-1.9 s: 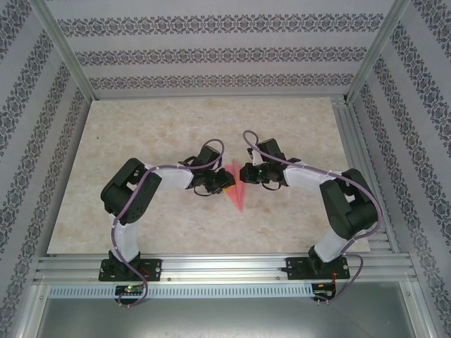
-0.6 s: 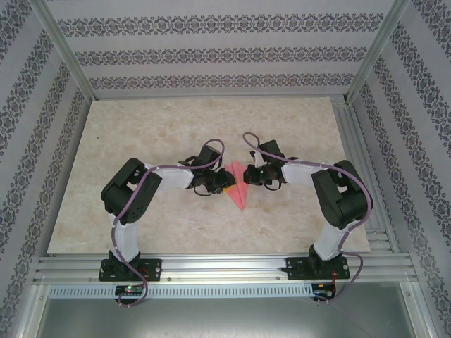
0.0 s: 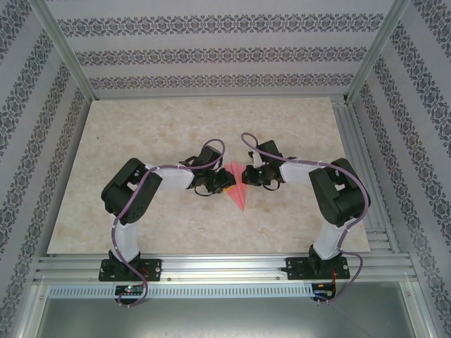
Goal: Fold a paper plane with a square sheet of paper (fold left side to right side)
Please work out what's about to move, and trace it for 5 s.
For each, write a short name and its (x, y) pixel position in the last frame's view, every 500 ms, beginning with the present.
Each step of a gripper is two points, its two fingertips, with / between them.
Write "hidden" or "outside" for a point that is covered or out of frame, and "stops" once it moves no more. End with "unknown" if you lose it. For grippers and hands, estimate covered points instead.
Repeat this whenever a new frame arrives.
robot's left gripper: (230, 188)/(234, 185) (230, 188)/(234, 185) (230, 188)/(235, 185) (231, 184)/(233, 183) (237, 181)/(238, 181) stops
robot's right gripper: (242, 180)/(243, 180) (242, 180)/(242, 181) (242, 181)/(243, 181) (242, 181)/(243, 181) (242, 181)/(243, 181) (242, 181)/(243, 181) (241, 181)/(244, 181) (244, 178)/(249, 178) (235, 193)/(239, 193) (235, 198)/(239, 198) (237, 201)/(241, 201)

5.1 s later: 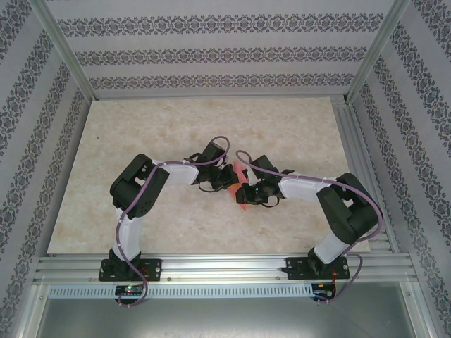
robot's right gripper: (237, 201)/(241, 201) (237, 202)/(241, 202) (239, 204)/(243, 204) (237, 206)/(241, 206) (241, 207)/(244, 208) (240, 208)/(243, 209) (239, 203)/(242, 203) (234, 196)/(238, 197) (236, 201)/(239, 202) (237, 206)/(241, 207) (239, 209)/(243, 210)

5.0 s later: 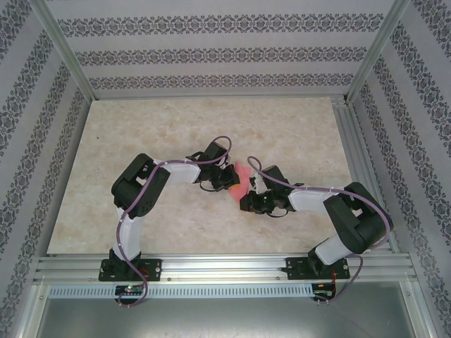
robot's left gripper: (237, 185)/(238, 184) (237, 185)/(238, 184) (237, 185)/(238, 184) (236, 183)/(238, 181) (231, 177)/(233, 176) (239, 190)/(240, 190) (239, 183)/(240, 183) (239, 178)/(241, 178) (237, 168)/(239, 167) (235, 153)/(236, 152) (216, 136)/(221, 134)
robot's right gripper: (239, 209)/(243, 210) (244, 208)/(248, 209) (237, 199)/(241, 200) (239, 204)/(242, 205) (240, 205)/(242, 205) (240, 205)/(242, 205) (241, 205)/(242, 205) (240, 203)/(241, 203) (240, 203)/(241, 203) (239, 203)/(241, 204) (239, 198)/(246, 199)

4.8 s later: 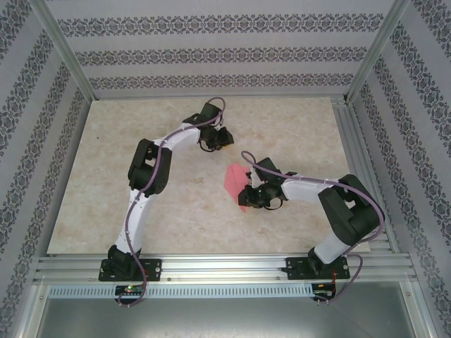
pink folded paper: (237, 184) (239, 184) (239, 184) (241, 177) (242, 160) (241, 150) (242, 148) stops
robot's left gripper: (227, 145)/(231, 143) (209, 143)/(215, 140) (220, 173)/(227, 169) (220, 170)/(228, 164) (224, 151)/(233, 143) (236, 139)/(240, 133) (242, 140)/(243, 137) stops
robot's right gripper: (239, 204)/(242, 205) (252, 176)/(261, 178) (241, 188)/(249, 189) (243, 184)/(243, 184) (247, 163)/(247, 163) (246, 156)/(246, 156) (245, 154)/(245, 154) (246, 154)/(248, 154) (246, 167)/(254, 167) (236, 164)/(240, 165) (238, 164)/(239, 164)

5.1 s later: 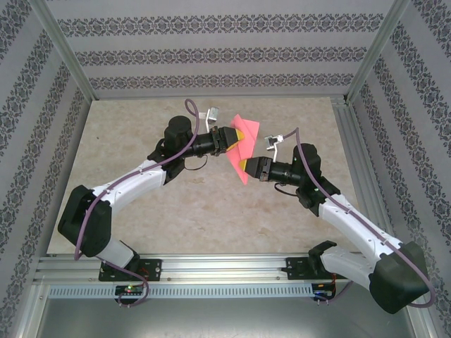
pink folded paper: (242, 146) (242, 157) (237, 173) (234, 183) (235, 183) (236, 184) (236, 184) (238, 184) stops
robot's left gripper: (242, 139)/(243, 136) (204, 143)/(210, 136) (155, 153)/(168, 144) (153, 157)/(168, 149) (166, 167)/(178, 158) (212, 179)/(223, 173) (228, 178)/(231, 175) (231, 175)/(231, 174) stops
robot's right gripper: (239, 165)/(240, 165) (244, 166)/(244, 166) (249, 182)/(249, 182) (241, 196)/(245, 190) (218, 206)/(235, 191) (248, 170)/(272, 168) (263, 170)/(277, 174) (254, 174)/(262, 178) (240, 175)/(245, 177) (243, 175)/(248, 178) (245, 179)/(246, 179)

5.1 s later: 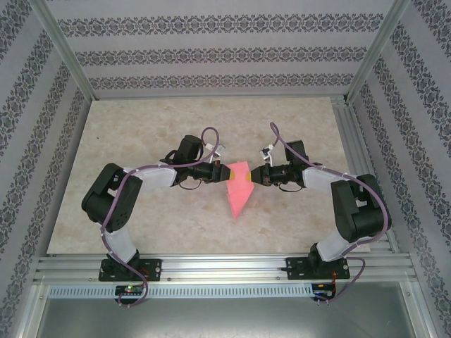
pink folded paper: (240, 187) (232, 192) (230, 187) (230, 188) (231, 189) (232, 190) (232, 191) (229, 190) (224, 188) stops
robot's left gripper: (233, 177)/(233, 177) (208, 166)/(217, 165) (217, 196)/(227, 201) (220, 205)/(230, 210) (221, 204)/(230, 208) (221, 205)/(228, 208) (223, 206)/(227, 208) (223, 206)/(225, 207) (224, 203)/(225, 203) (225, 199)/(226, 199) (228, 201)/(228, 201)
robot's right gripper: (246, 179)/(246, 179) (240, 185)/(240, 185) (240, 183)/(240, 183) (239, 183)/(239, 183) (239, 186)/(239, 186) (239, 186)/(239, 186) (241, 183)/(245, 186) (253, 181)/(260, 186) (237, 191)/(245, 194) (227, 189)/(234, 192) (227, 189)/(233, 192)

